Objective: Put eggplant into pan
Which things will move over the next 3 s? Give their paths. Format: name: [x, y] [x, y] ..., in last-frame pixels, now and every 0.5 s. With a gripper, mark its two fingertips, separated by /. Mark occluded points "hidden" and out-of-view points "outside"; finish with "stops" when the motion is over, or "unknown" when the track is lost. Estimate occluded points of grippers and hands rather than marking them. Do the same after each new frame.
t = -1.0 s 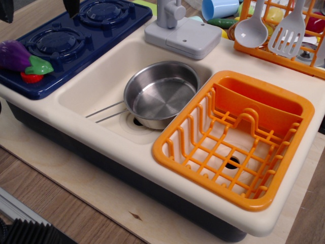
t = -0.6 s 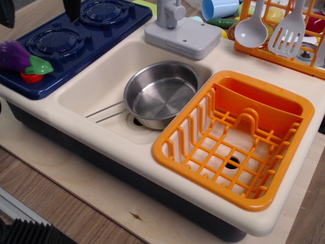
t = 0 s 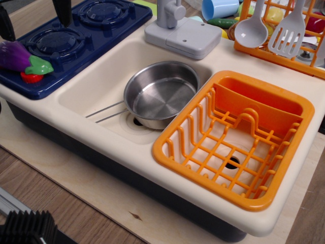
purple toy eggplant: [21, 58] [21, 58] [20, 59] [31, 56] [66, 38] [120, 55] [160, 95]
black robot gripper: [12, 41]/[66, 26] [2, 57]/[51, 45] [0, 70]/[39, 62] [11, 70]/[51, 59] [46, 53]/[85, 41] [96, 62]/[136, 50] [111, 65]/[161, 52]

